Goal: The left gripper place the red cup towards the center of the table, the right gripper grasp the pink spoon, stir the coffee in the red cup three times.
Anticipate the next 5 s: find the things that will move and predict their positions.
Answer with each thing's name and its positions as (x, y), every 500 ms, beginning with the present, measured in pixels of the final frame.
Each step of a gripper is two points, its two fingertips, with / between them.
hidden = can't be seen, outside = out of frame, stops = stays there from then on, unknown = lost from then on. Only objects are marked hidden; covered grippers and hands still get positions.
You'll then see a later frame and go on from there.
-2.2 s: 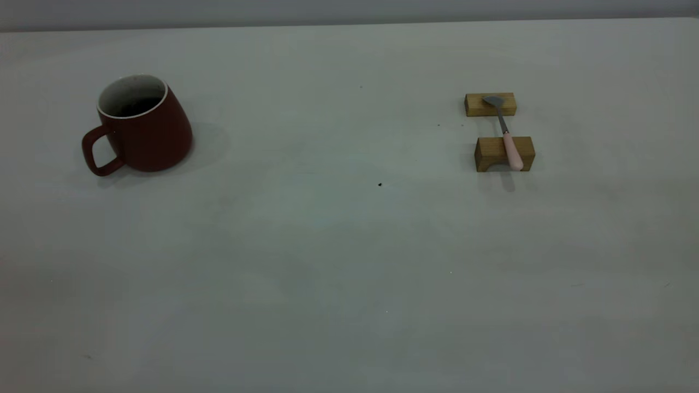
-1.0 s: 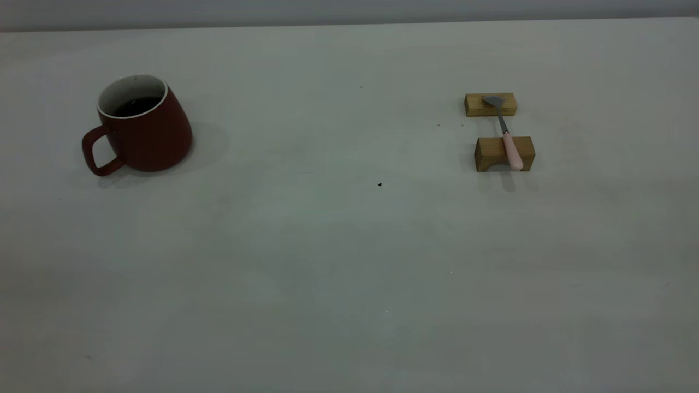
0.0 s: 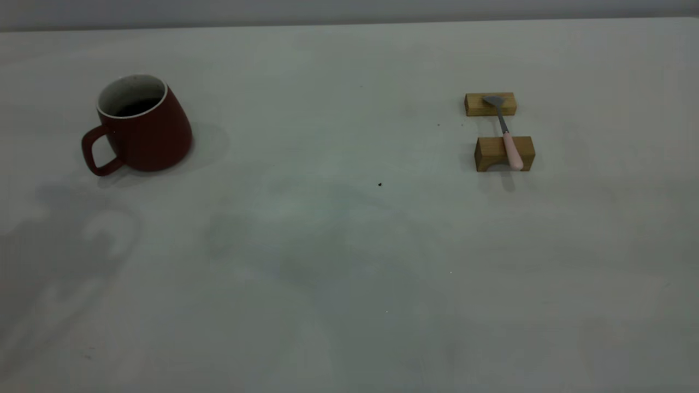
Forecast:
red cup: (142, 124) (142, 124) (142, 124) (142, 124) (164, 125) (213, 127) (273, 130) (293, 132) stops
robot's left gripper: outside (31, 70)/(77, 89) (67, 106)/(101, 129) (90, 133)/(111, 147) (104, 141)/(114, 148) (173, 142)/(182, 150) (234, 143)/(242, 153) (252, 143)/(262, 154) (207, 44)/(242, 76) outside outside

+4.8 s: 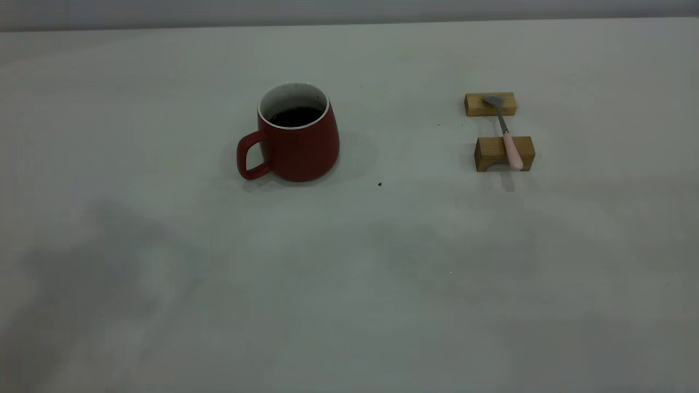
robot's right gripper: outside outside outside outside outside outside (594, 85)/(651, 83) (496, 134)/(545, 125) (491, 155)/(538, 145) (499, 152)/(546, 141) (498, 167)/(544, 157)

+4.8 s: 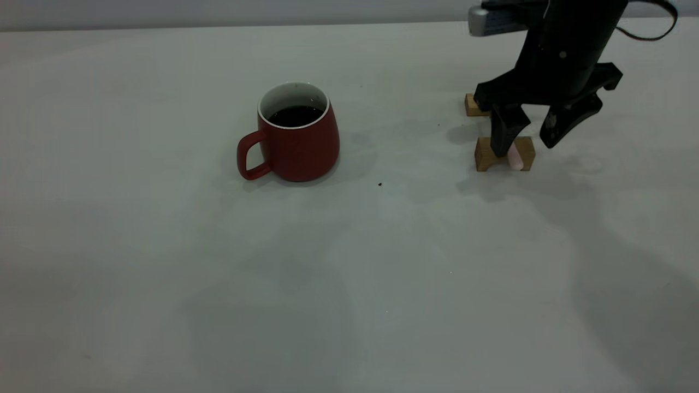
pink-handled spoon: (506, 133) (501, 133) (511, 70) hidden (269, 33) (272, 87) (279, 92) (287, 93) (283, 88) (280, 90) (279, 99)
robot's right gripper: (498, 154)/(544, 143) (500, 168)/(537, 161) (522, 137)/(533, 135) (383, 10)/(394, 22) outside (239, 40)/(236, 50) (261, 44)/(258, 53) (253, 46)/(251, 56) (236, 57)/(235, 67) (248, 58)/(249, 70) (251, 57)/(250, 69)

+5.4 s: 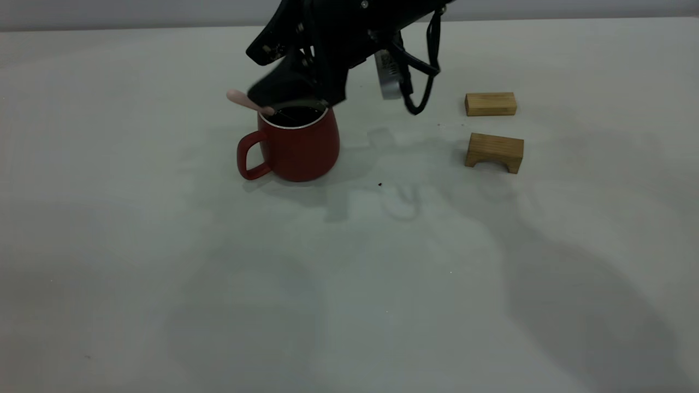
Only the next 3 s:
robot's right gripper: (255, 56)/(258, 99) outside outside outside outside outside outside

